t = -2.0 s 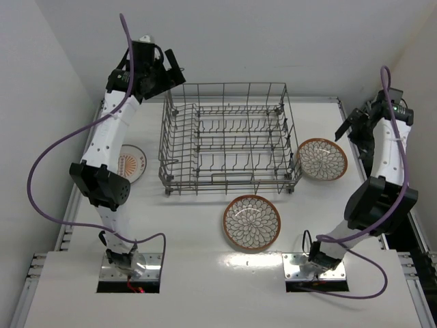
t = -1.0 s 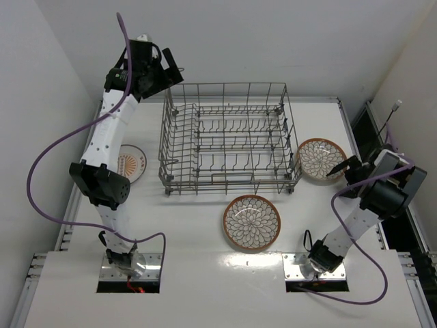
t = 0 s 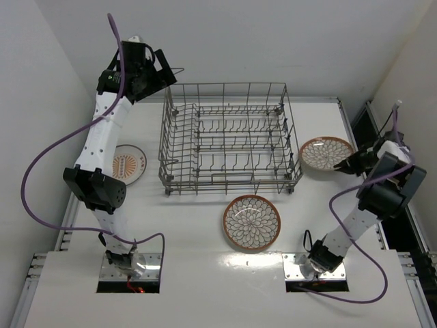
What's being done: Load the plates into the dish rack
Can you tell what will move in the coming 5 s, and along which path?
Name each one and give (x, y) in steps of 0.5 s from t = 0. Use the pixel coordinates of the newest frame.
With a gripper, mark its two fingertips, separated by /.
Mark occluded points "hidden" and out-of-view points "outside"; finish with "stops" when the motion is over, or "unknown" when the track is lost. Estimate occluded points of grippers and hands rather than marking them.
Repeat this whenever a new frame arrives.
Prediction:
brown-rimmed petal-pattern plate: (327, 154) (356, 126) (319, 124) (295, 132) (288, 134) (278, 141) (275, 145) stops
robot's left gripper: (153, 91)/(175, 79) (156, 91)/(178, 79) (160, 94)/(181, 82) (160, 94)/(181, 82) (160, 93)/(181, 81) (159, 93)/(180, 81) (159, 94)/(181, 81) (160, 94)/(181, 81) (160, 95)/(181, 83) (158, 104)/(179, 93) (157, 101)/(178, 91)
robot's right gripper: (336, 166)/(336, 167) (365, 142)/(365, 142) (331, 138)/(332, 139) (307, 138)/(308, 139) (302, 136)/(303, 136) (289, 138)/(290, 138) (284, 148)/(285, 148) (274, 137)/(282, 137) (282, 161)/(303, 165) (278, 212)/(292, 215) (275, 233)/(285, 238)

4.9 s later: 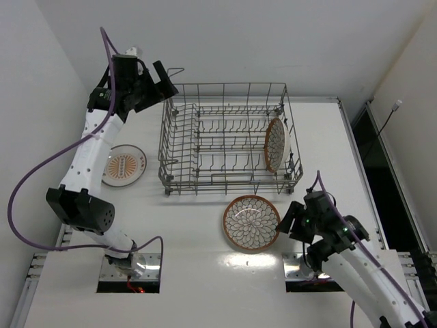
brown-rimmed petal-pattern plate: (251, 222) (251, 222) (249, 220) (259, 219) (276, 210) (295, 167) (282, 146) (268, 127) (268, 133) (272, 136) (268, 139)
robot's left gripper: (156, 101)/(178, 90) (165, 103)/(185, 91) (167, 104)/(186, 92) (167, 104)/(186, 91) (167, 104)/(186, 92) (169, 107)/(188, 94) (167, 106)/(187, 93) stops
robot's right gripper: (277, 230)/(287, 235) (266, 228)/(275, 237) (269, 231)/(270, 232) (280, 230)/(280, 230) (303, 219)/(303, 219) (320, 172)/(320, 172) (305, 136)/(305, 136) (283, 120)/(283, 120) (284, 123)/(284, 123) (286, 124)/(286, 124) (277, 131)/(277, 131)

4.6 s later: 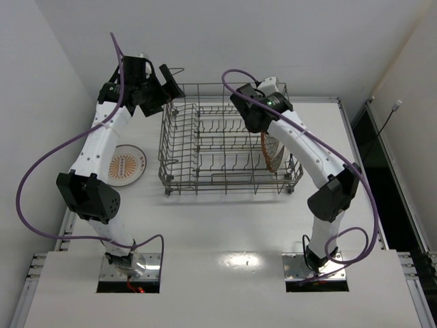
brown-rimmed petal-pattern plate: (271, 136) (268, 139) (265, 143) stops
white plate with orange sunburst: (122, 165) (122, 165) (122, 165) (122, 165) (122, 165) (122, 165) (122, 165) (122, 165) (122, 164) (123, 158) (124, 151)
robot's left gripper: (165, 107)/(185, 94) (165, 107)/(185, 94) (165, 107)/(185, 94) (164, 108)/(184, 95) (147, 116)/(169, 102) (109, 171)/(123, 149) (126, 197)/(130, 174) (129, 197)/(130, 175) (128, 190)/(130, 170) (132, 177)/(132, 168) (135, 171)/(135, 171)
robot's right gripper: (285, 125)/(285, 125) (277, 132)/(277, 132) (271, 143)/(271, 143) (269, 151)/(275, 149) (259, 132)/(280, 130) (240, 138)/(263, 133) (249, 151)/(272, 145) (256, 160)/(279, 153) (267, 166)/(290, 159) (271, 170)/(295, 162) (271, 172)/(295, 164)

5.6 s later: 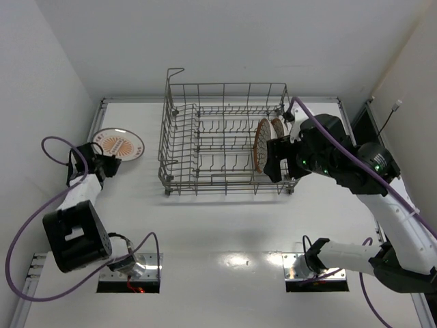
white plate with orange sunburst: (117, 145) (100, 95) (132, 94) (173, 112) (201, 125) (231, 125) (267, 123) (264, 145) (258, 145) (254, 143) (253, 144)
robot's left gripper: (120, 159)/(120, 159) (105, 117)/(105, 117) (130, 120)/(130, 120) (158, 136)/(158, 136) (184, 147)/(184, 147) (180, 152)/(188, 143) (170, 147)/(179, 138) (166, 147)/(175, 137) (159, 147)/(167, 138) (155, 149)/(164, 140) (154, 149)/(162, 139)
robot's right gripper: (265, 169)/(288, 161) (230, 157)/(247, 149) (211, 132)/(220, 140) (208, 123)/(214, 135) (209, 125)/(211, 129) (244, 101)/(248, 105) (275, 116)/(282, 116) (262, 130)/(269, 128) (257, 128)/(263, 125) (249, 125)/(255, 122) (248, 129)/(254, 126)

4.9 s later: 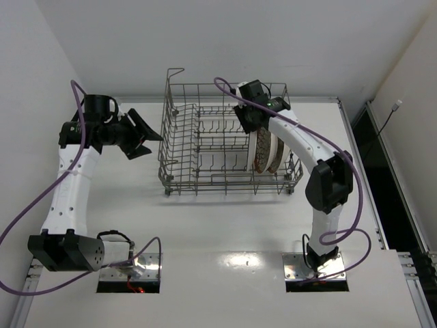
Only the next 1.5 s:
robot's left gripper: (153, 149)/(162, 139) (155, 148)/(164, 138) (151, 143)/(160, 134) (128, 142)/(139, 132)
robot's right gripper: (248, 127)/(254, 124) (240, 132)/(261, 123) (248, 116)/(274, 110) (270, 146)/(296, 138)

